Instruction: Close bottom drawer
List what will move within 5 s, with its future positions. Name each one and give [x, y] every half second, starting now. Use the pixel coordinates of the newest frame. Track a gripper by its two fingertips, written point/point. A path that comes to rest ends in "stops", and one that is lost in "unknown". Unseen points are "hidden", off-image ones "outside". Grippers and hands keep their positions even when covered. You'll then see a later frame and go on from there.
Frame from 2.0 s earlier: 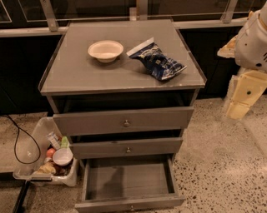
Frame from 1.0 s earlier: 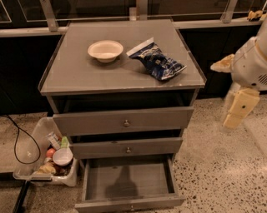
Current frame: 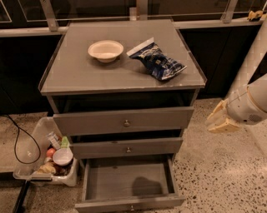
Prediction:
robot gripper with yellow fingers: [206, 120]/[209, 130] [203, 125]/[204, 134] [190, 140]/[190, 148] [180, 152]/[181, 158] [177, 156]/[178, 160] [175, 159]/[175, 163] [172, 161]/[172, 165] [171, 162]/[171, 166] [169, 165]/[169, 168] [164, 181]/[164, 184] [162, 193]/[162, 196]

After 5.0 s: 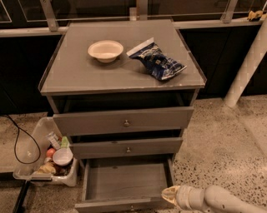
robot gripper with yellow fingers: [162, 193]/[162, 196] [160, 194]/[160, 197] [159, 196]/[159, 199] [159, 198]/[159, 201] [159, 200]/[159, 203] [159, 203]/[159, 206] [158, 210]/[158, 211] [156, 207]/[156, 210] [156, 207]/[156, 210] [154, 205]/[154, 208] [154, 205]/[154, 208]

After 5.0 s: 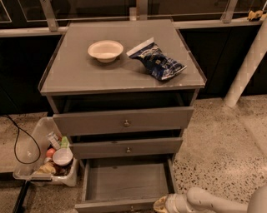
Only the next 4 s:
gray wooden drawer with knob: [130, 185] [130, 185] [129, 180] [129, 174] [129, 171] [129, 168] [129, 164] [128, 162] [128, 162]
robot gripper with yellow fingers: [154, 205]/[154, 208] [153, 205]/[154, 208] [154, 200]/[155, 210] [155, 192]/[157, 211] [152, 186]/[151, 202] [150, 183]/[150, 185] [149, 177]/[150, 179] stops

